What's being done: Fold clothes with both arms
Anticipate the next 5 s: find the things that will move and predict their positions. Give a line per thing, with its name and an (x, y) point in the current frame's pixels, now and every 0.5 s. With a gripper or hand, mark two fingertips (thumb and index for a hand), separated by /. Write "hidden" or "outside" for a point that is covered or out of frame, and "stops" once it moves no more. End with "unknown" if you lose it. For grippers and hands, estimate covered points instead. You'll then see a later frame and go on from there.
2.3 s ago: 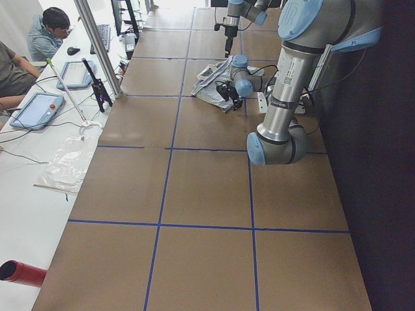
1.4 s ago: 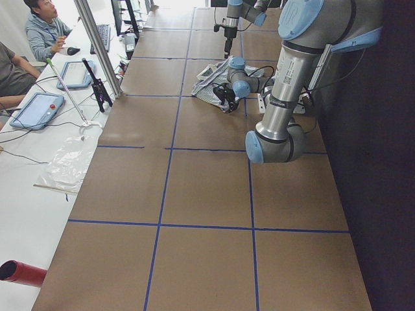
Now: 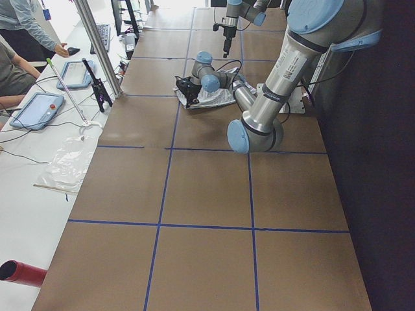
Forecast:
striped shirt: (205, 91) (199, 95) (193, 98) (190, 99) stops
human hand on the left: (67, 44)/(70, 54) (68, 44)/(72, 52) (70, 44)/(73, 50) (70, 45)/(74, 48) (72, 46)/(77, 49) stops
robot's left gripper: (189, 107)/(189, 107) (162, 103)/(162, 103) (152, 104)/(152, 103) (149, 107)/(146, 99) (160, 103)/(158, 89) (171, 98)/(169, 84) (173, 100)/(171, 86) stops
robot's right gripper: (225, 59)/(228, 56) (225, 58)/(227, 56) (223, 58)/(226, 56) (222, 59)/(225, 56) (219, 64)/(221, 59) (218, 79)/(218, 70) (226, 89)/(224, 79) (229, 89)/(227, 83) (229, 86)/(228, 83) (229, 84)/(228, 81) (229, 83)/(228, 82)

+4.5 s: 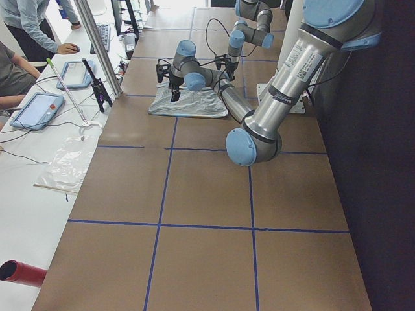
robot's right gripper: (229, 84)/(228, 82) (229, 83)/(228, 82) (229, 79)/(229, 78) (233, 76)/(233, 76) (228, 76)/(227, 71) (206, 80)/(205, 69) (200, 86)/(198, 76) (202, 86)/(201, 75) (203, 85)/(201, 75) (200, 82)/(199, 71) (194, 69)/(192, 59)

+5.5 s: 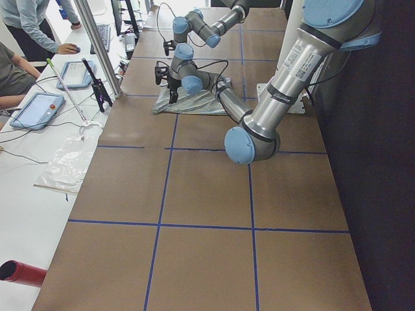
robot's left gripper: (171, 103)/(169, 89) (171, 104)/(169, 90) (171, 104)/(169, 91) (171, 104)/(169, 91) (171, 104)/(169, 90) (171, 103)/(169, 89) (171, 103)/(169, 89) (189, 106)/(186, 92) (221, 107)/(215, 96) (226, 109)/(218, 100) (229, 115)/(222, 107)
robot's right gripper: (184, 72)/(182, 61) (179, 85)/(177, 74) (182, 87)/(180, 77) (184, 86)/(182, 76) (182, 84)/(181, 73) (177, 69)/(175, 59) (169, 66)/(167, 55) (171, 65)/(171, 57) (177, 62)/(177, 55) stops

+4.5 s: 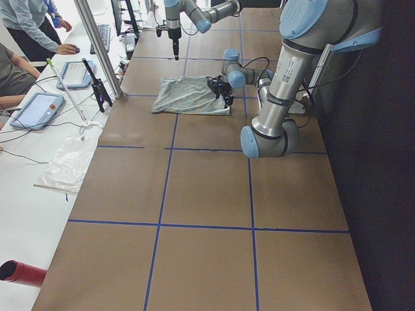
robot's left gripper: (225, 109)/(218, 100) (229, 115)/(221, 107) (230, 116)/(224, 109) (230, 115)/(224, 109) (229, 114)/(225, 110) (226, 111)/(226, 110) (228, 103)/(228, 103) stops
robot's right gripper: (178, 61)/(178, 54) (178, 61)/(178, 54) (177, 60)/(178, 54) (177, 59)/(178, 53) (177, 59)/(178, 53) (177, 59)/(178, 53) (190, 63)/(193, 57) (211, 79)/(219, 73) (222, 88)/(232, 83) (224, 90)/(234, 84) (224, 91)/(234, 85)

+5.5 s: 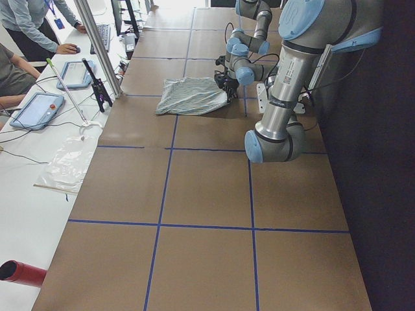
striped shirt: (193, 96) (194, 96) (194, 96) (196, 96) (198, 98) (201, 99) (202, 100) (201, 102) (200, 102) stops
robot's left gripper: (228, 102)/(228, 102) (228, 103)/(228, 102) (228, 103)/(228, 102) (233, 99)/(233, 99) (247, 93)/(247, 93) (235, 86)/(235, 86) (217, 92)/(216, 91) (210, 98)/(209, 98) (201, 101)/(201, 100) (163, 117)/(159, 108) (162, 116)/(158, 103)
robot's right gripper: (225, 91)/(233, 86) (227, 90)/(231, 88) (229, 89)/(229, 88) (229, 86)/(230, 85) (235, 79)/(236, 79) (226, 76)/(227, 76) (203, 80)/(203, 79) (193, 87)/(194, 86) (189, 87)/(190, 87) (160, 83)/(168, 80) (161, 79)/(169, 74)

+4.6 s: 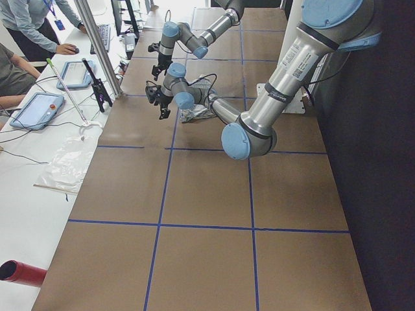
robot's left gripper: (161, 119)/(157, 107) (161, 115)/(156, 101) (148, 122)/(145, 107) (143, 128)/(141, 112) (143, 128)/(141, 112) (143, 128)/(140, 111) (139, 133)/(138, 116) (128, 169)/(136, 151) (127, 207)/(144, 188) (143, 225)/(158, 204) (164, 235)/(172, 211)
robot's right gripper: (157, 81)/(166, 78) (165, 79)/(172, 73) (184, 90)/(187, 80) (189, 95)/(189, 85) (181, 93)/(180, 82) (167, 80)/(165, 69) (161, 62)/(161, 53) (176, 25)/(174, 17) (199, 5)/outside (205, 3)/outside (209, 4)/outside

